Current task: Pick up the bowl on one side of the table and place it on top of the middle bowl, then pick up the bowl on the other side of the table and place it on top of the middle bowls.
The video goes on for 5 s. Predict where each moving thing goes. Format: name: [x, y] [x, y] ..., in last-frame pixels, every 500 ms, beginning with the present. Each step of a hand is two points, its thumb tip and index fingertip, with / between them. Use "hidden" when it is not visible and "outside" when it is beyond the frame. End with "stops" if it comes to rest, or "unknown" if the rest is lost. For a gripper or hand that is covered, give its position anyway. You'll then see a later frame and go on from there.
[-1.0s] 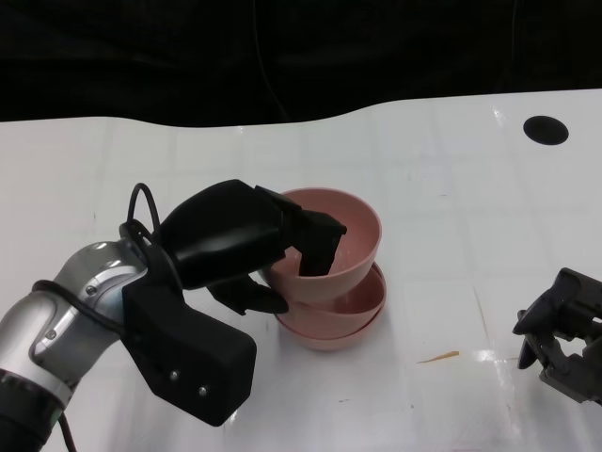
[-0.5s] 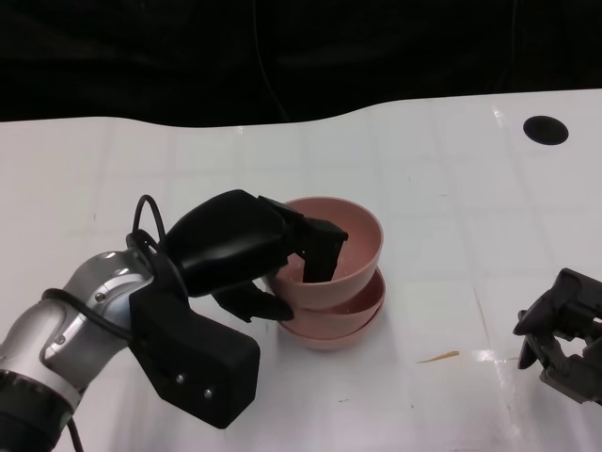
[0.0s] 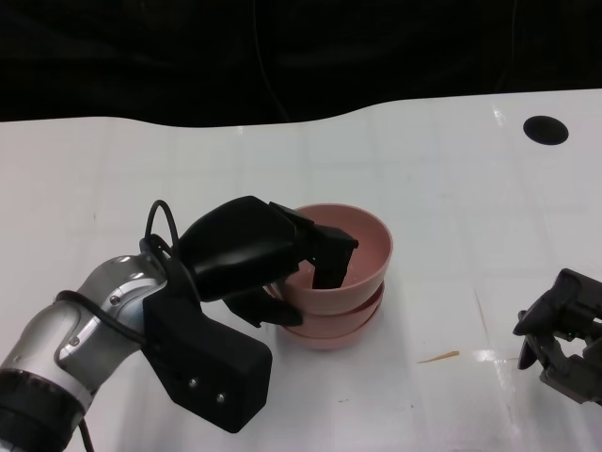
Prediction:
pink bowl: [332, 259] [333, 263] [321, 265] [322, 267] [335, 268] [337, 273] [337, 266] [337, 270] stops
pink bowl: [326, 289] [326, 288] [325, 282] [326, 280] [334, 281] stops
pink bowl: [328, 301] [328, 300] [327, 295] [328, 292] [335, 291] stops
left robot hand: [301, 320]/[325, 289] [303, 323]/[327, 292] [293, 324]/[318, 292] [294, 326]/[319, 295] [305, 328]/[331, 305] [306, 331]/[333, 308] [308, 327]/[341, 305] [315, 330]/[352, 295] [322, 344]/[363, 275] [319, 342]/[359, 255] [288, 320]/[335, 234]

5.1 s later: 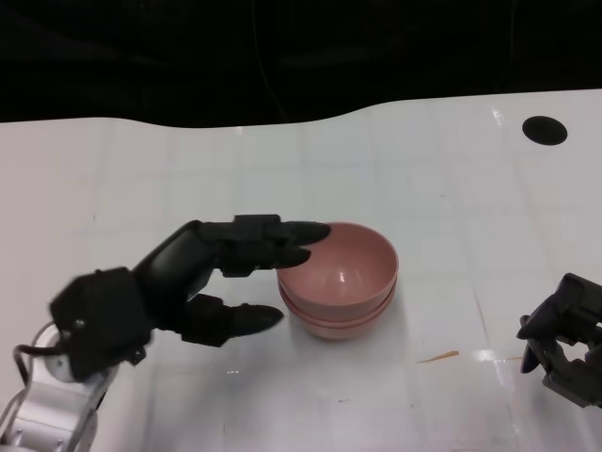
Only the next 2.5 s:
left robot hand: [281, 315]/[329, 230] [232, 322]/[265, 265] [183, 329]/[201, 299] [134, 335]/[137, 334] [154, 349]/[144, 354] [169, 354]/[156, 359]

